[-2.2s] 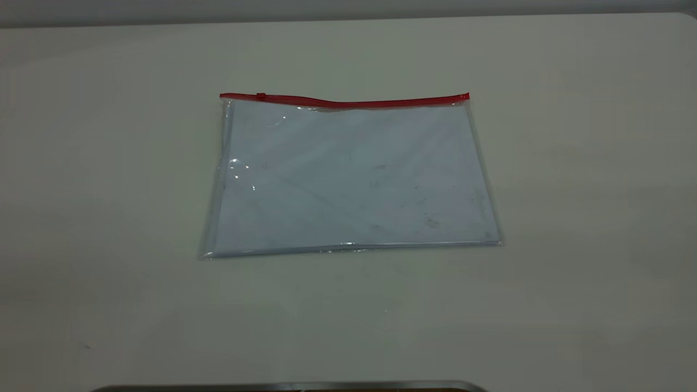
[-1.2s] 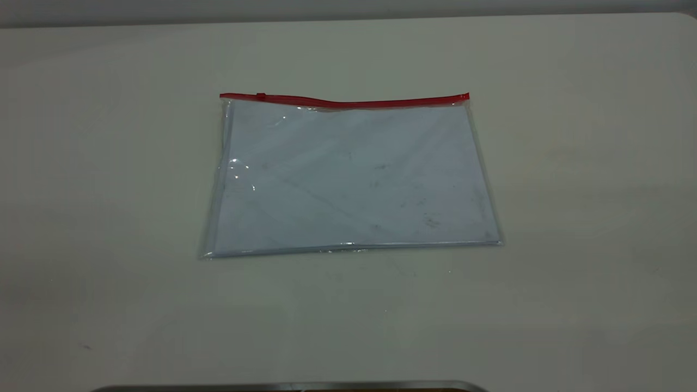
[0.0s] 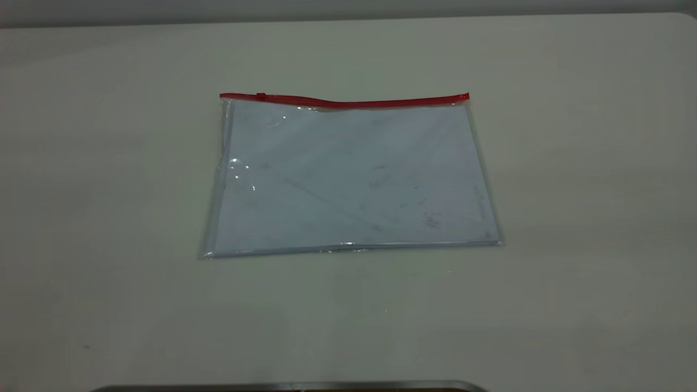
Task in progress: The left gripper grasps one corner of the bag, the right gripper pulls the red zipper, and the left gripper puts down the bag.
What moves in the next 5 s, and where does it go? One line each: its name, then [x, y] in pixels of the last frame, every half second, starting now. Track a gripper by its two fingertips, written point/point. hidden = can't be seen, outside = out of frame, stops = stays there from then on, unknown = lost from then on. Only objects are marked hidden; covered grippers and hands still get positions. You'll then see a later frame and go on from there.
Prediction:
clear plastic bag with red zipper: [351, 175] [351, 175] [351, 175] [351, 175] [351, 175] [351, 175] [351, 174] [348, 182] [343, 196] [355, 204] [370, 211]
robot's left gripper: outside outside [67, 37]/[114, 25] [158, 92]/[192, 86] [198, 101]/[228, 96] [219, 126]/[246, 119] [251, 116]/[258, 114] [263, 100]/[263, 101] [292, 86]/[290, 89] [329, 100]/[327, 103] [353, 87]/[351, 90]
robot's right gripper: outside outside outside outside outside outside outside [680, 36]/outside [484, 64]/[516, 51] [377, 83]/[401, 69] [356, 82]/[377, 68]

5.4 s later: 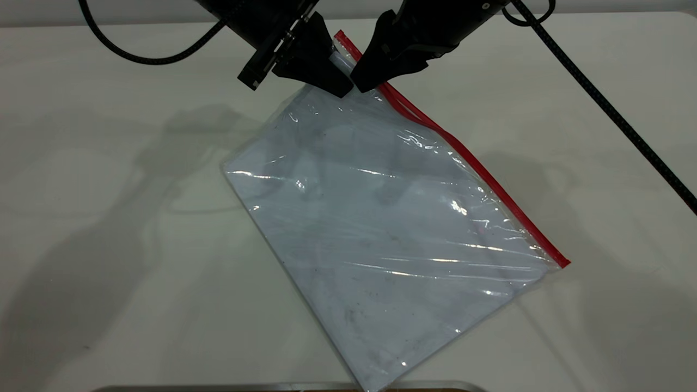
clear plastic bag with red zipper: [381, 217] [382, 216] [385, 210] [386, 199] [375, 195] [366, 193] [360, 195] [348, 201] stops
robot's left gripper: [353, 88]/[351, 91] [353, 88]/[352, 91] [361, 77]/[360, 79] [361, 63]/[361, 66] [334, 54]/[334, 56] [315, 71]/[315, 73] [308, 71]/[308, 76] [280, 36]/[291, 56] outside outside outside
robot's right gripper: [357, 79]/[372, 71] [368, 71]/[370, 70] [402, 93]/[404, 92] [447, 113]/[449, 112] [501, 155]/[503, 154] [547, 186]/[549, 185] [528, 177]/[537, 172] [490, 141]/[521, 120] outside outside outside

